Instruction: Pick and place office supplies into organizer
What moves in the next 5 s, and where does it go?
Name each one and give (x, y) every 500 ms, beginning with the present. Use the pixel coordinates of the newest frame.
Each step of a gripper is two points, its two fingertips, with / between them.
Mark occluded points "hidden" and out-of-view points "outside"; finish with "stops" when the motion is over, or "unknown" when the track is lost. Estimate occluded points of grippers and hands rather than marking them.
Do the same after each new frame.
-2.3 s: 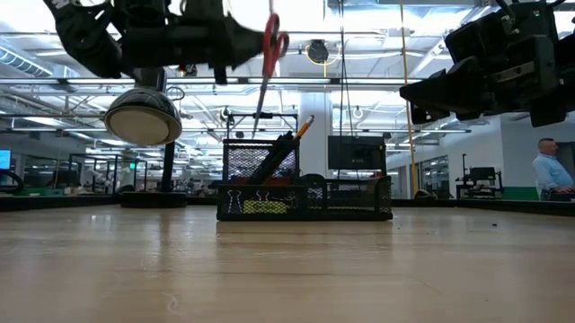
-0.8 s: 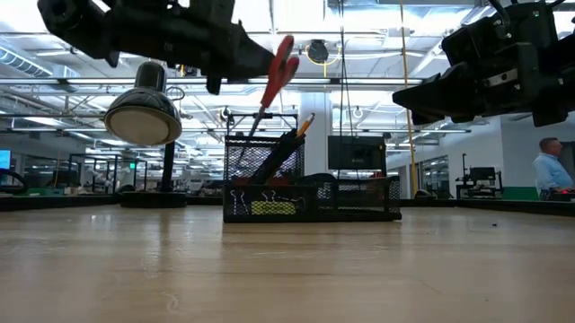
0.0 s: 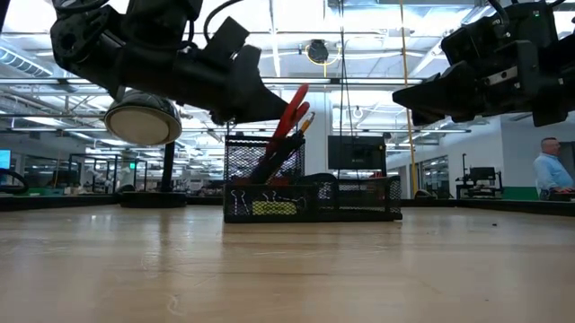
robot's left gripper: (294, 113)/(296, 112) (299, 108)/(304, 108) (285, 67)/(291, 58) (262, 77)/(262, 76) (279, 196)/(280, 196) (269, 221)/(270, 221) (281, 212)/(281, 212) (338, 152)/(338, 152) (349, 126)/(349, 125) (417, 8)/(418, 7) outside
robot's right gripper: (389, 115)/(389, 115) (389, 116)/(389, 116) (389, 116)/(389, 116) (390, 117)/(389, 117) (391, 123)/(390, 123) (391, 128)/(391, 128) (393, 134)/(392, 134) (419, 141)/(419, 141) (494, 29)/(493, 30) outside outside

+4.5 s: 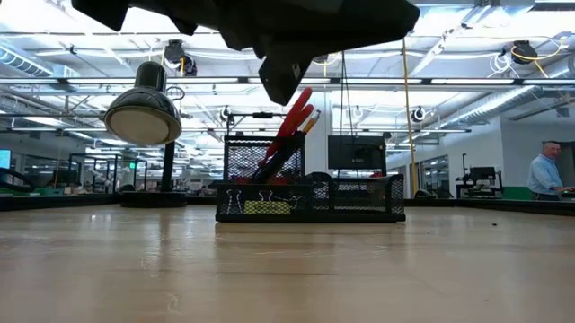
pink sticky note pad: hidden hidden hidden hidden (570, 235) (548, 253) (524, 261) (525, 260) (529, 258) (519, 266) (508, 178)
robot's left gripper: (418, 7)/(418, 6) outside outside (412, 6)/(413, 5) (411, 0)/outside (426, 79)/(427, 76) (433, 160)/(434, 159) (481, 243)/(482, 243) (500, 264)/(505, 264) (442, 199)/(447, 201) (441, 71)/(457, 100)
robot's right gripper: outside outside outside outside outside outside outside outside outside outside (545, 220)/(538, 216)

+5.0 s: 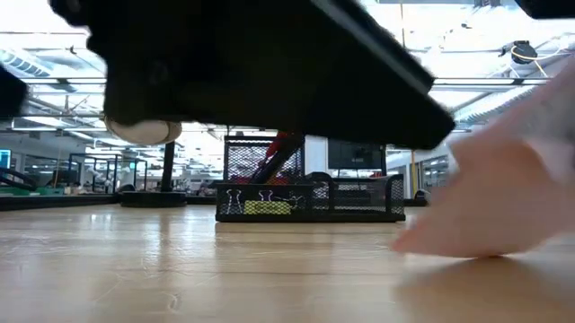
pink sticky note pad: (509, 179) (500, 159) (491, 138) (490, 115) (489, 110) (454, 107) (388, 116) (357, 140) (355, 163) (357, 177) (359, 186)
robot's left gripper: (445, 67)/(459, 94) (433, 99)/(464, 128) (468, 93)/(469, 94) (461, 99)/(462, 99) (470, 82)/(470, 82) (422, 87)/(422, 87) (362, 97)/(362, 98) (343, 133)/(343, 133) (330, 165)/(330, 165) (335, 163)/(341, 174) (337, 158)/(344, 175)
robot's right gripper: (552, 230)/(545, 226) (483, 155)/(478, 152) (540, 180)/(531, 177) outside/(506, 80) outside/(475, 132) outside outside (557, 62)/(556, 62) (546, 115)/(546, 115) stops

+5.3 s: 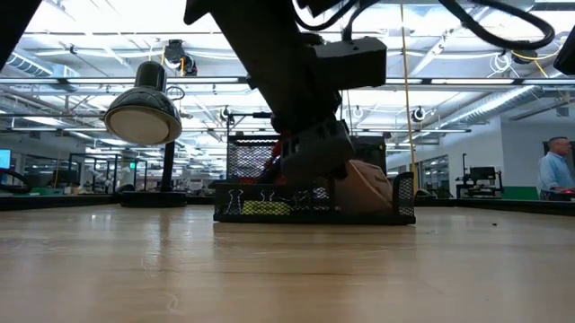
red-handled scissors: (289, 140) (289, 140) (289, 140) (289, 140) (282, 140) (278, 141) stops
black mesh desk organizer: (313, 185) (313, 185) (313, 185) (313, 185) (300, 185) (292, 186) stops
pink sticky note pad: (361, 188) (361, 186) (359, 156) (352, 154) (346, 188) (341, 193) (339, 198) (338, 202) stops
robot's left gripper: (341, 162)/(344, 173) (346, 170)/(346, 172) (342, 157)/(342, 158) (344, 112)/(344, 113) (333, 165)/(333, 166) (332, 176)/(332, 187) (329, 171)/(328, 186) (332, 157)/(331, 168) (329, 177)/(322, 185) (338, 188)/(338, 188) (340, 221)/(340, 221)

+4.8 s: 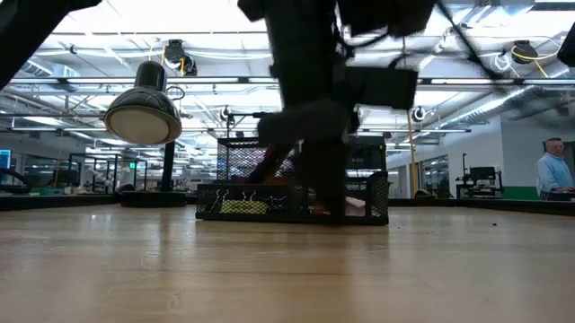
black mesh desk organizer: (291, 186) (292, 186) (293, 186) (293, 186) (293, 186) (293, 186) (293, 186) (300, 185) (305, 185) stops
pink sticky note pad: (339, 205) (339, 207) (340, 209) (340, 209) (340, 209) (340, 209) (340, 209) (348, 210) (353, 210) stops
robot's left gripper: (346, 211)/(346, 211) (341, 209)/(341, 209) (345, 170)/(345, 170) (266, 68)/(266, 68) (223, 63)/(223, 63) (208, 138)/(208, 138) (225, 152)/(225, 152) (240, 162)/(240, 162) (239, 166)/(239, 166) (228, 101)/(228, 101) (191, 83)/(191, 83)
robot's right gripper: (551, 108)/(551, 108) (552, 108)/(551, 108) (552, 108)/(551, 108) (557, 115)/(557, 115) (458, 218)/(458, 218) (382, 251)/(382, 251) (370, 251)/(370, 251) (364, 252)/(364, 252) (364, 252)/(364, 252) (390, 155)/(390, 155) (424, 126)/(424, 126)

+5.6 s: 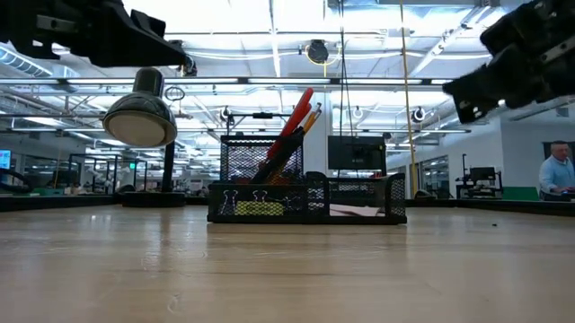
robot's left gripper: (187, 56)/(187, 56) (153, 44)/(153, 44) (145, 61)/(145, 61) (143, 58)/(143, 58) (155, 46)/(155, 46) (131, 42)/(131, 42) (124, 51)/(124, 51) (120, 64)/(120, 64) stops
robot's right gripper: (440, 110)/(440, 110) (457, 76)/(457, 76) (448, 90)/(448, 90) (453, 105)/(453, 105) (455, 83)/(455, 83) (458, 83)/(458, 83) stops

